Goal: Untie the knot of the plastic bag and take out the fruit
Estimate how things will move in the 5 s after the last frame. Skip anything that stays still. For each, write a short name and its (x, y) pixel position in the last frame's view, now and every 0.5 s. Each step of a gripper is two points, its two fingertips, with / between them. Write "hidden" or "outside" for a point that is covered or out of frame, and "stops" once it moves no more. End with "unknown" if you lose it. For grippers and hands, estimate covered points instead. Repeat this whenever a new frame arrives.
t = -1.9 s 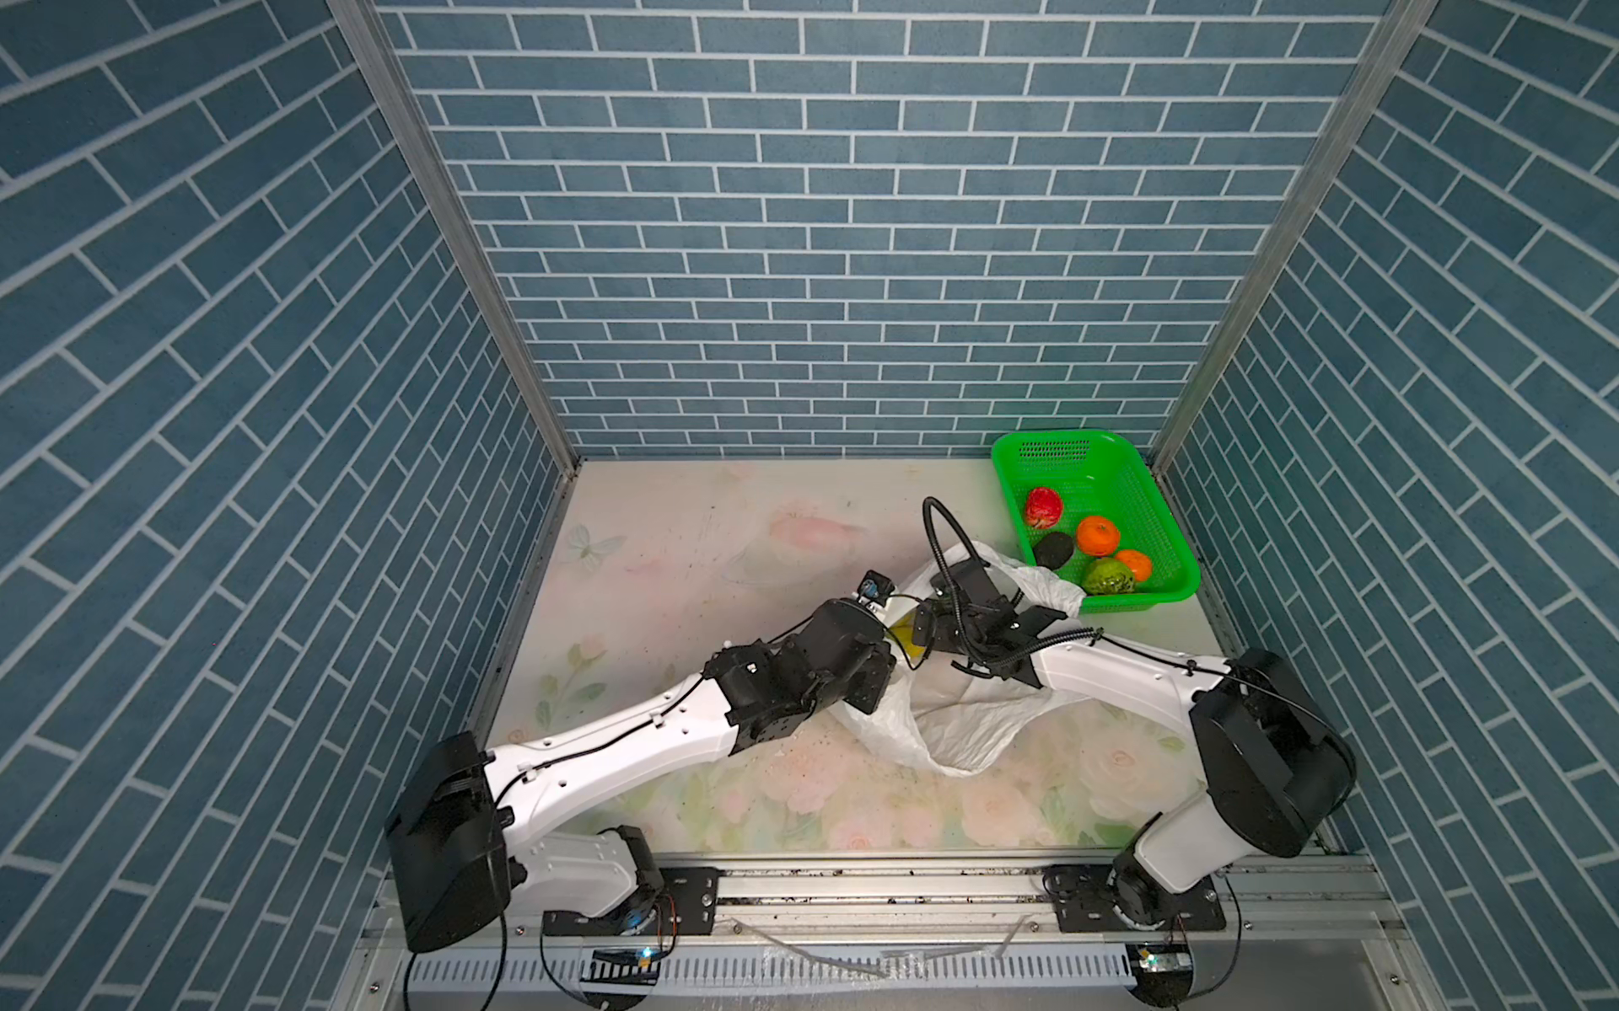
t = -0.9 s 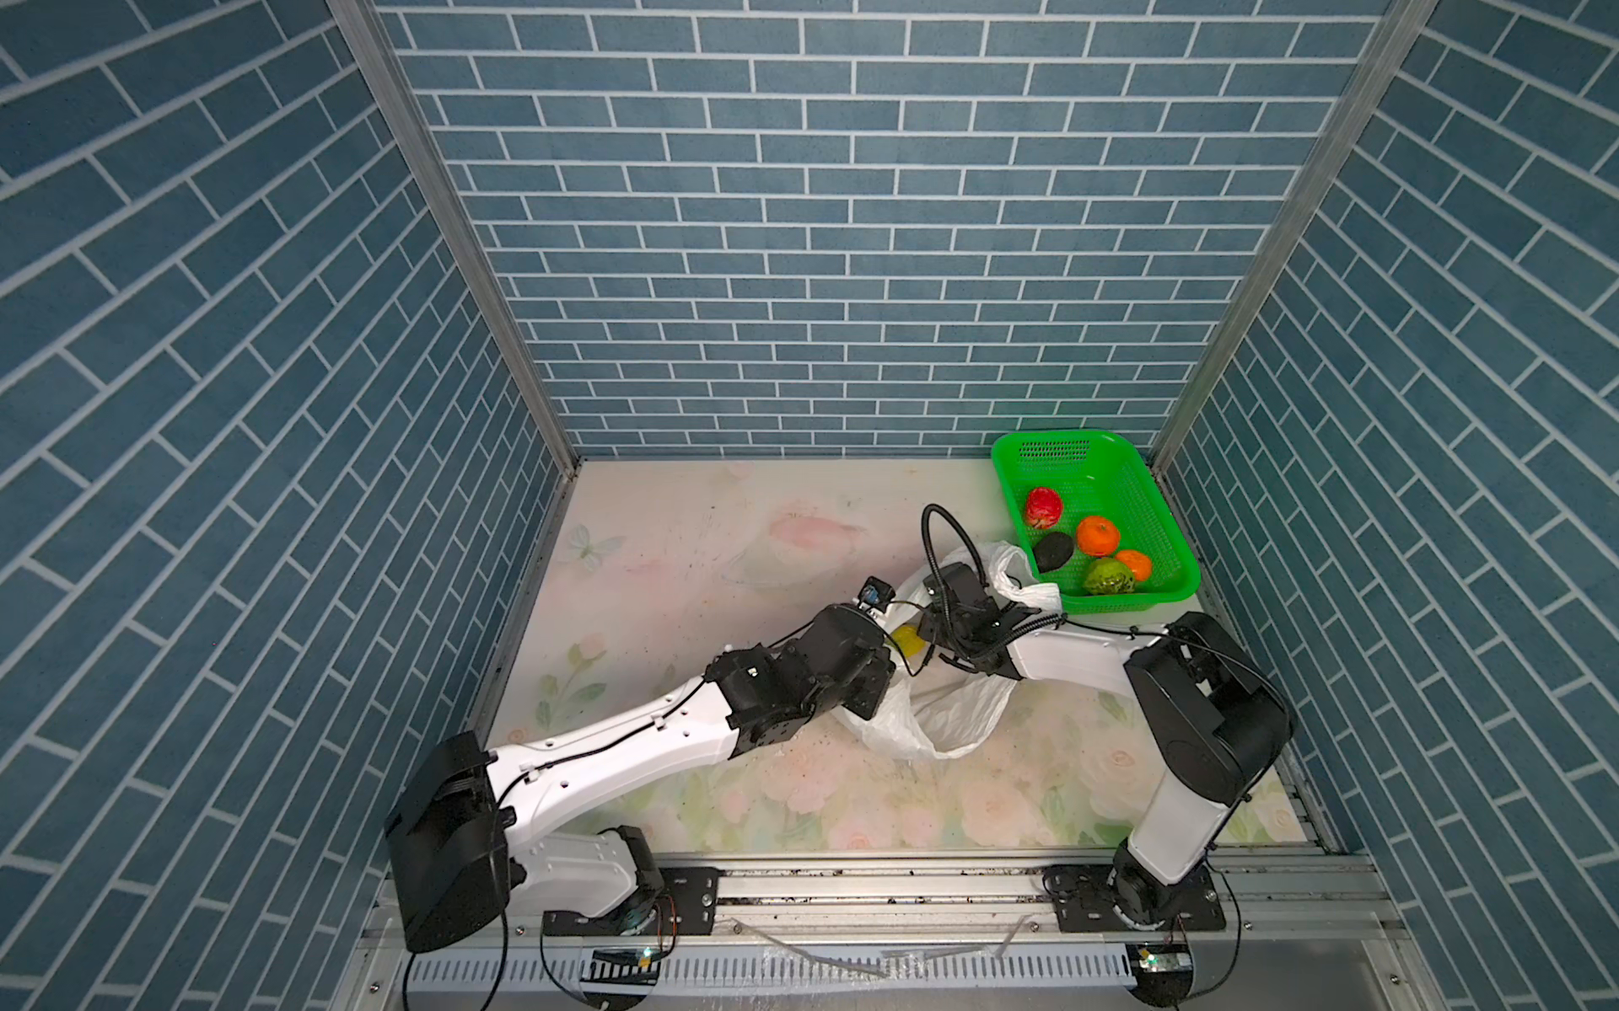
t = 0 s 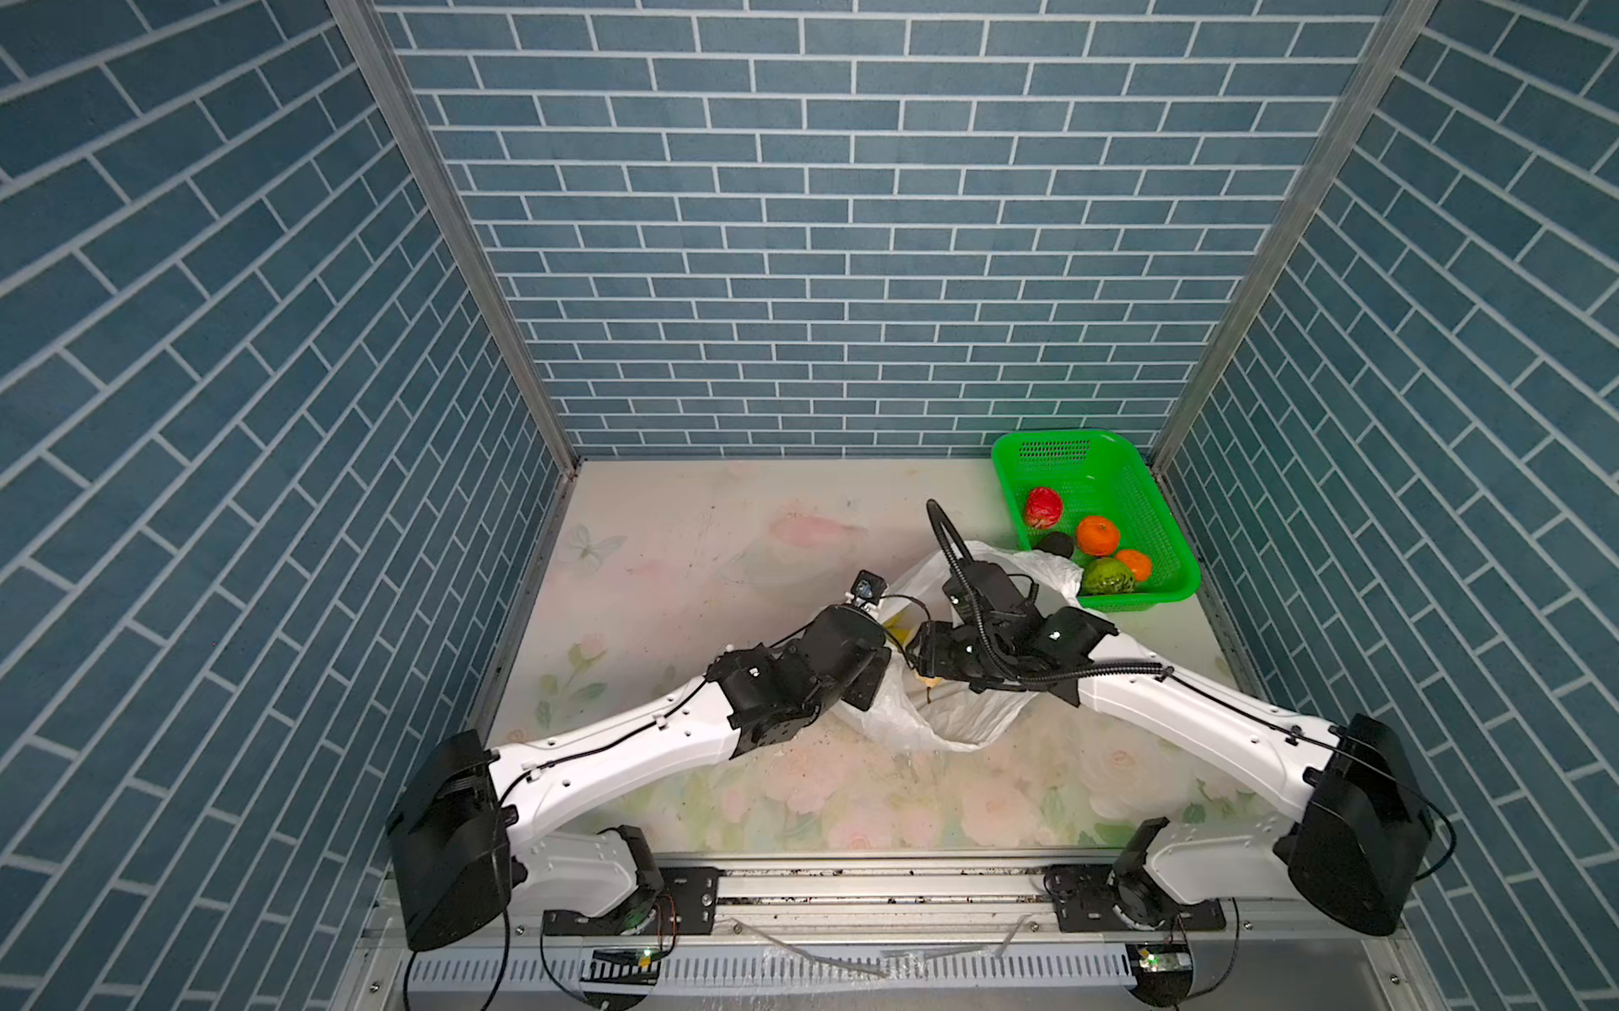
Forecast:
beige fruit: (928, 665) (960, 585) (1061, 491) (1084, 514) (1081, 504) (1085, 498) (1097, 498) hidden (1100, 498) stops
robot's right gripper: (909, 651)/(944, 655) (931, 581)/(965, 584) (1054, 480)/(1085, 495) (1073, 504)/(1100, 522) (1073, 488)/(1111, 511) (1080, 482)/(1120, 507) (1058, 460)/(1103, 480) (982, 508)/(1031, 510) (928, 650)/(974, 634) (920, 680)/(964, 663) (910, 651)/(956, 643)

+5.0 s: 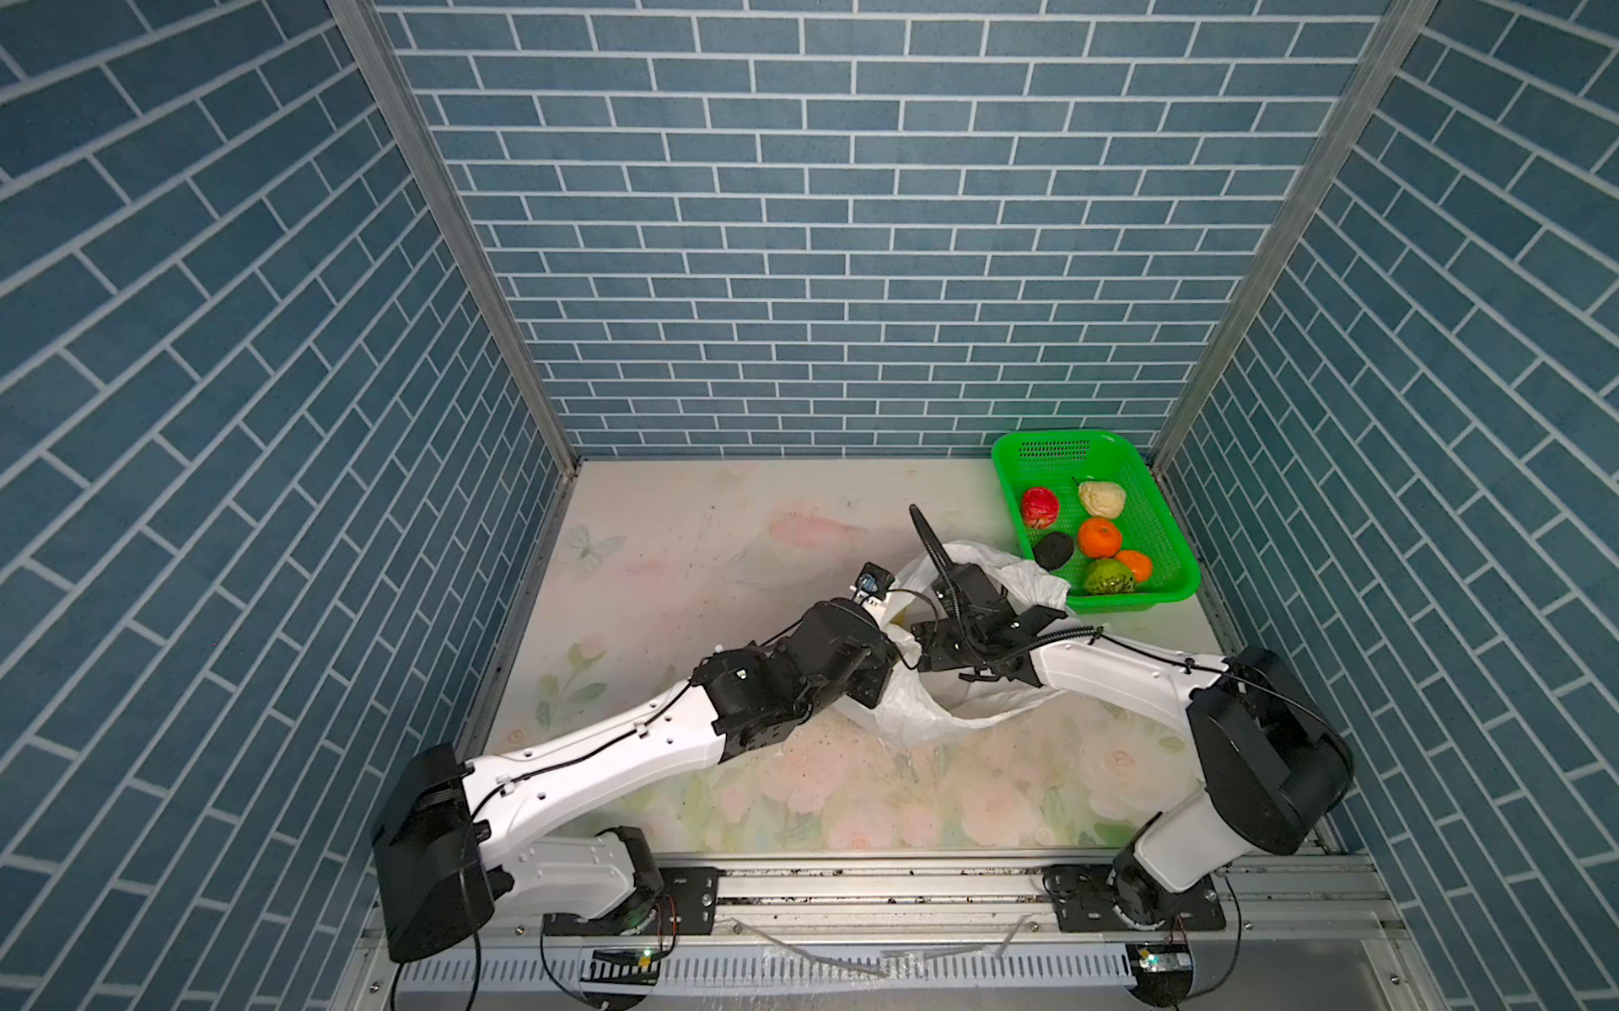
small orange fruit: hidden hidden hidden hidden hidden hidden hidden (944, 614) (938, 612) (949, 574) (1062, 500)
robot's left gripper: (885, 639)/(886, 639) (906, 679)/(907, 680) (916, 687)/(917, 688) (923, 680)/(924, 680) (930, 680)/(931, 681) (929, 686)/(930, 686) (918, 691)/(919, 692) (897, 680)/(898, 680) (886, 669)/(887, 670) (894, 675)/(894, 676) (891, 708)/(892, 708)
robot's right gripper: (912, 645)/(959, 638) (943, 602)/(1000, 605) (935, 579)/(983, 597) (935, 571)/(970, 593) (934, 567)/(966, 590) (924, 568)/(958, 589) (919, 568)/(940, 580) (919, 605)/(942, 616) (923, 643)/(950, 647) (942, 576)/(970, 580) (1056, 499)/(1083, 512)

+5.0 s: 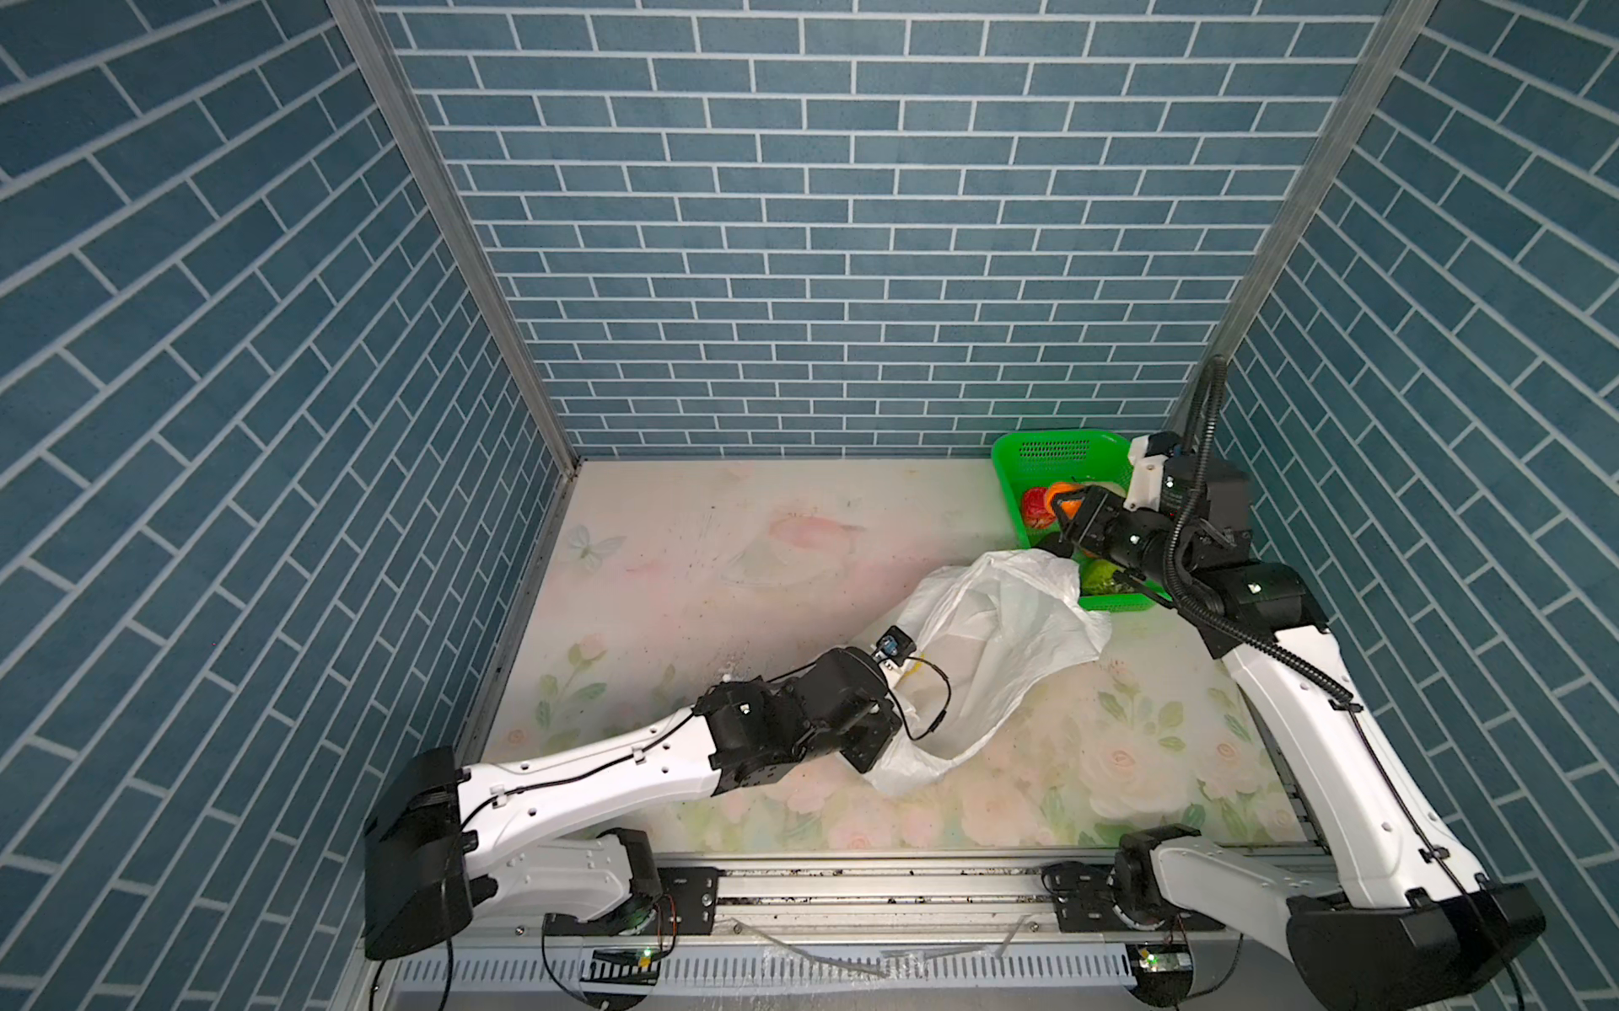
white plastic bag: (984, 660) (979, 677) (974, 685) (974, 686) (974, 687) (968, 690) (958, 694) (955, 693) (954, 691) (948, 690) (939, 695)
robot's left gripper: (891, 708)/(892, 708) (866, 716)/(867, 717) (851, 714)/(852, 715) (849, 711)/(850, 711) (848, 710)/(849, 711) (838, 708)/(839, 708) (838, 702)/(838, 702) (846, 693)/(847, 694) (862, 692)/(862, 693) (861, 703)/(861, 703) (858, 734)/(859, 735)
robot's right gripper: (1056, 499)/(1083, 512) (1073, 498)/(1098, 512) (1064, 483)/(1098, 503) (1064, 475)/(1101, 495) (998, 518)/(1039, 526) (917, 659)/(956, 642) (912, 746)/(951, 717) (913, 796)/(949, 763) (899, 739)/(942, 721) (875, 683)/(926, 685) (880, 656)/(925, 680)

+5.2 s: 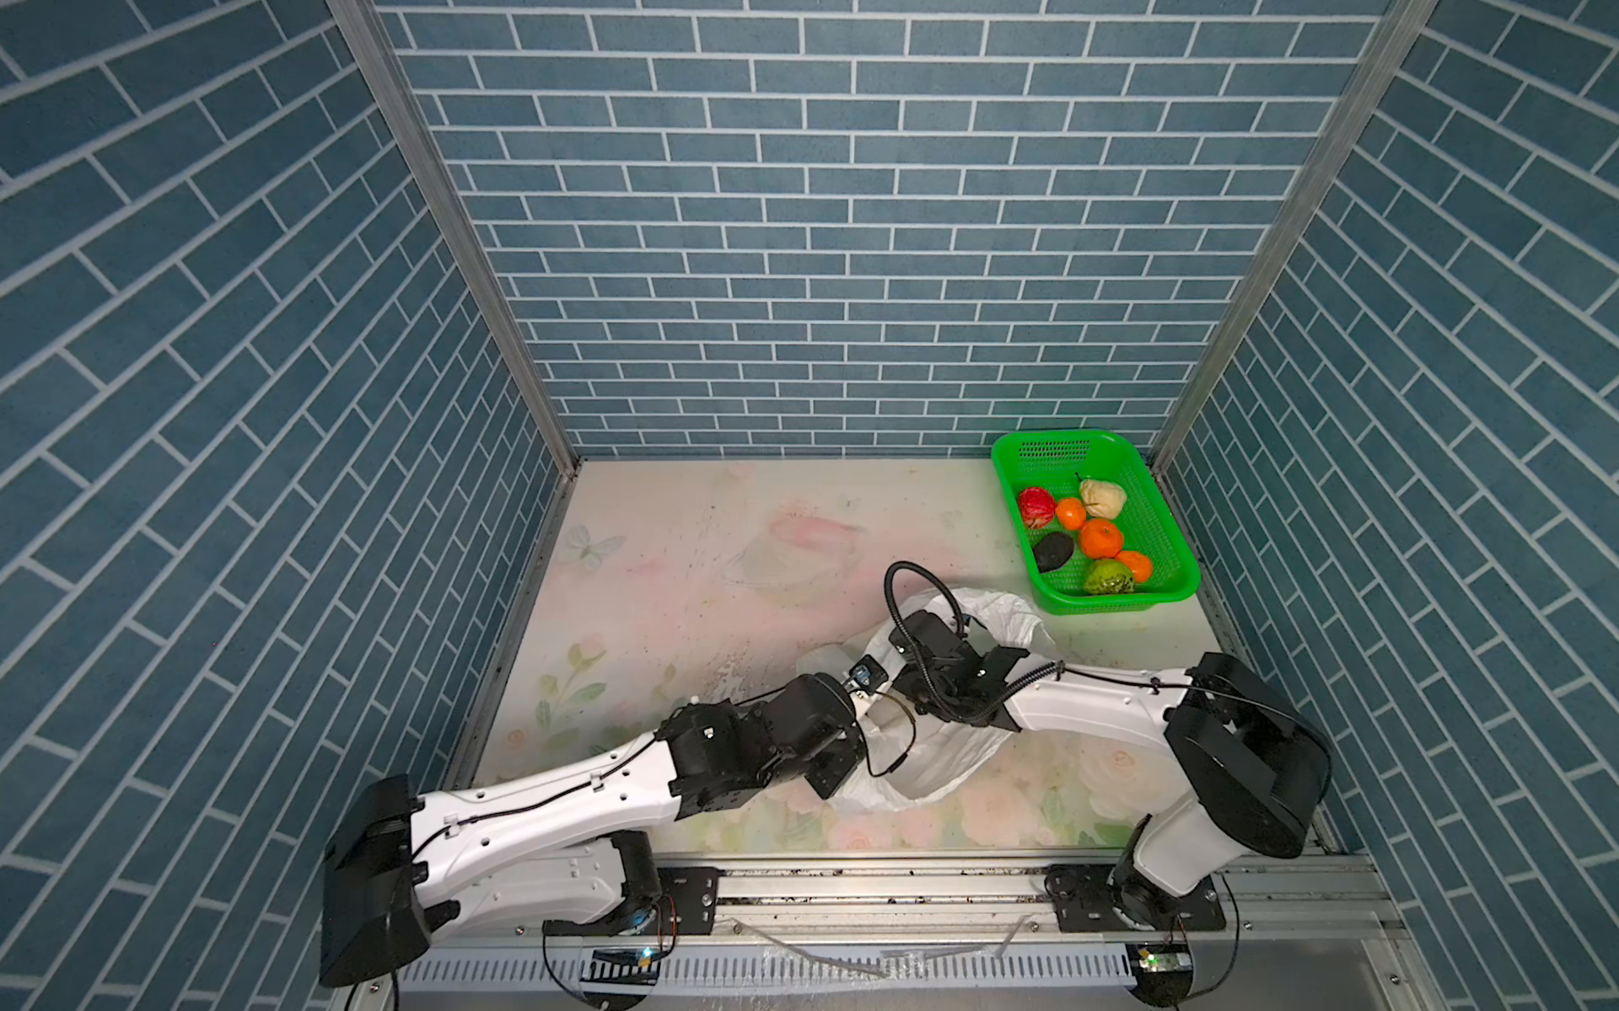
white plastic bag: (936, 698) (929, 691) (928, 692) (939, 697) (942, 692) (944, 687) (950, 687) (965, 683) (973, 685) (970, 695) (966, 703)
oblong yellow-green fruit: hidden hidden hidden (905, 705) (914, 727) (931, 722) (962, 660) (1046, 571) (1081, 541) (1081, 546) (1078, 566)
robot's left gripper: (857, 733)/(858, 733) (858, 725)/(859, 725) (860, 726)/(860, 726) (865, 727)/(866, 728) (861, 714)/(861, 715) (857, 700)/(857, 701) (862, 699)/(862, 700) (860, 700)/(861, 701) (852, 702)/(853, 703) (839, 706)/(840, 706) (833, 707)/(834, 707)
robot's right gripper: (879, 661)/(920, 686) (868, 646)/(909, 671) (885, 659)/(913, 675) (916, 647)/(939, 659) (909, 675)/(933, 680) (919, 666)/(945, 668) (957, 600)/(983, 603) (1060, 517)/(1084, 529) (1105, 492)/(1123, 506) (1101, 486)/(1124, 503) (1090, 481)/(1123, 504)

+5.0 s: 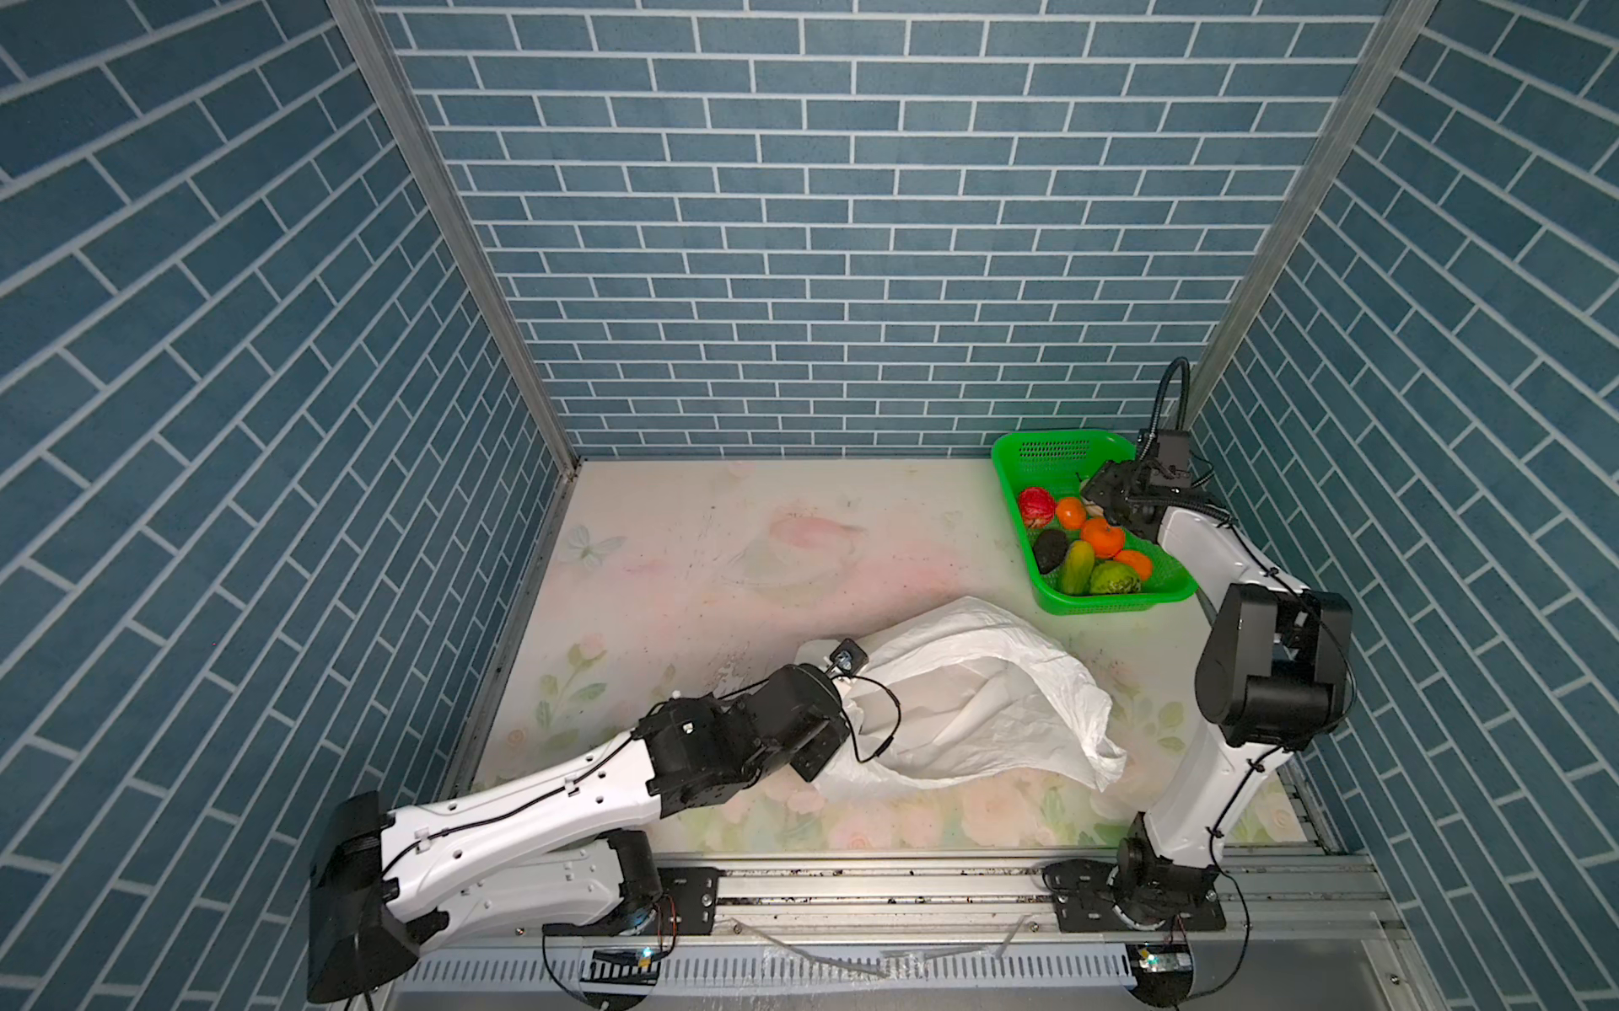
white plastic bag: (966, 703) (965, 707) (961, 713) (955, 714) (954, 710) (960, 704) (956, 699) (942, 690) (927, 690) (923, 686) (911, 665)
robot's left gripper: (833, 707)/(834, 707) (849, 713)/(850, 714) (828, 728)/(829, 729) (823, 718)/(824, 719) (835, 703)/(836, 704) (857, 689)/(858, 689) (869, 691)/(870, 691) (859, 713)/(860, 714) (844, 728)/(844, 728) (853, 709)/(853, 710) (870, 706)/(871, 707)
robot's right gripper: (1090, 481)/(1123, 504) (1046, 489)/(1083, 507) (967, 609)/(1005, 611) (894, 722)/(932, 702) (896, 762)/(930, 740) (900, 777)/(935, 753) (897, 745)/(935, 733) (868, 683)/(914, 688) (858, 653)/(898, 670) (852, 648)/(888, 667) (830, 624)/(866, 644)

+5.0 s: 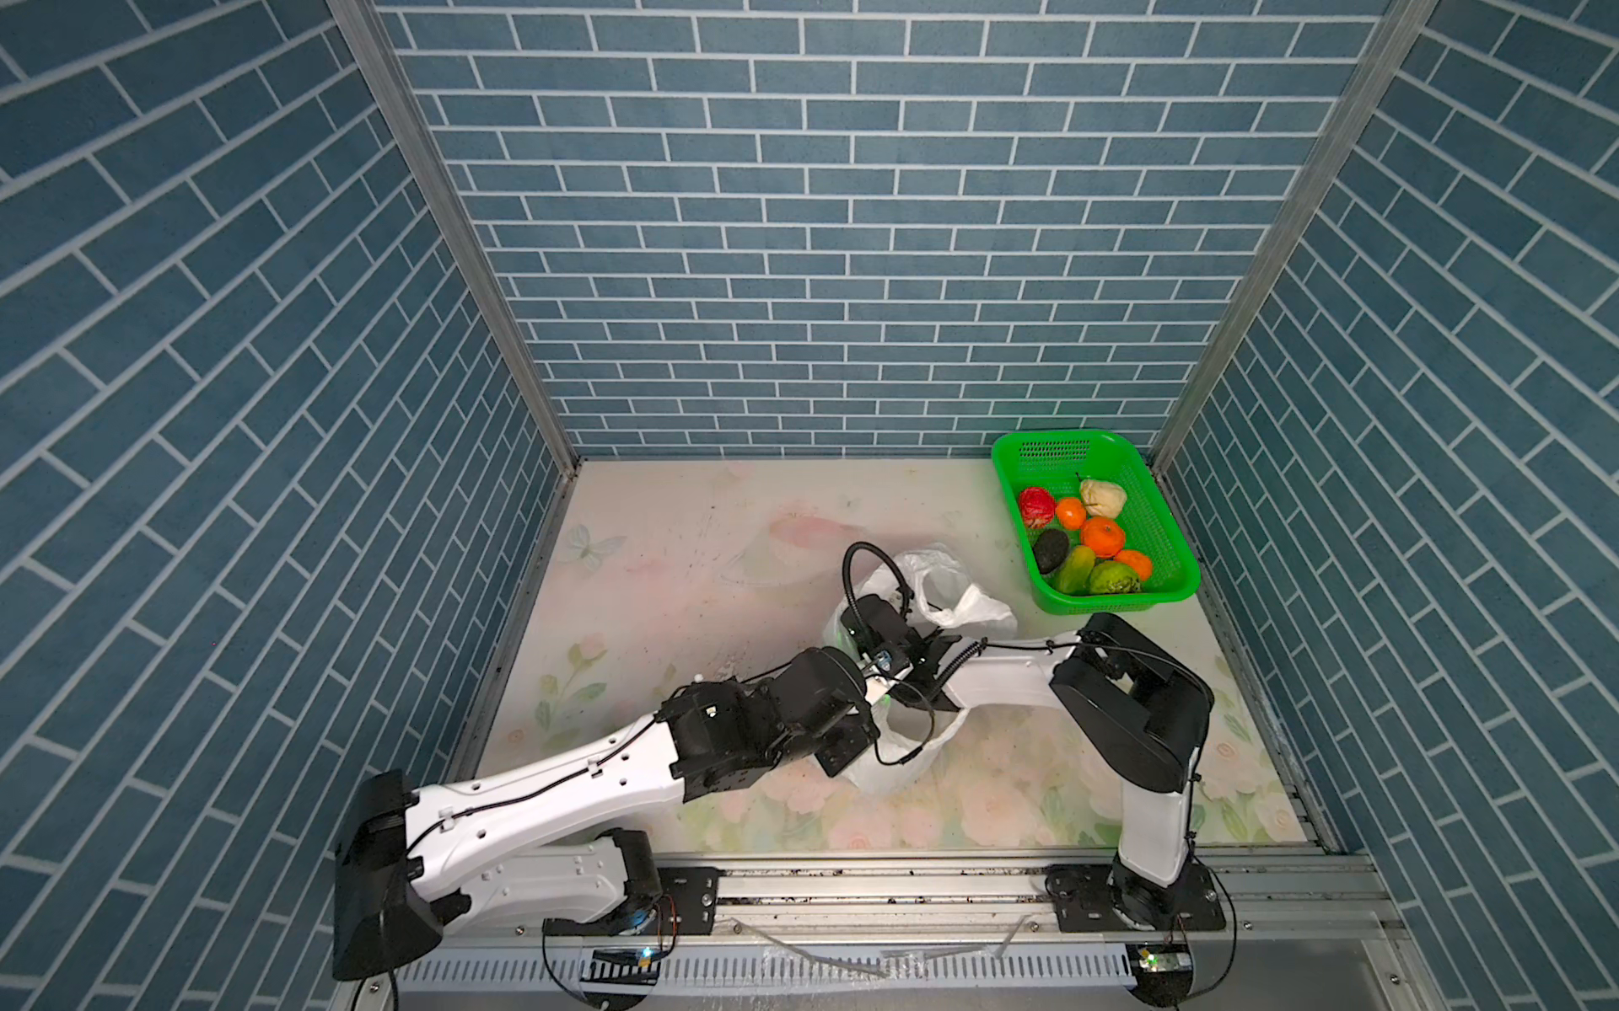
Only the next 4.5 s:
white plastic bag: (911, 665) (921, 687) (956, 698) (941, 680) (899, 683) (909, 688) (910, 691) (906, 690) (919, 683) (936, 675)
robot's left gripper: (870, 706)/(871, 707) (863, 751)/(864, 753) (888, 735)/(888, 736) (895, 715)/(896, 716) (866, 736)/(867, 738) (867, 747)/(867, 748) (861, 749)/(862, 750) (860, 750)/(860, 751) (864, 724)/(865, 724) (884, 717)/(884, 718)
robot's right gripper: (830, 624)/(866, 644) (921, 653)/(953, 674) (934, 678)/(973, 700) (880, 644)/(925, 669) (856, 645)/(890, 662) (905, 650)/(914, 654) (882, 654)/(910, 671) (881, 663)/(892, 670) (896, 642)/(907, 648) (962, 642)/(975, 645)

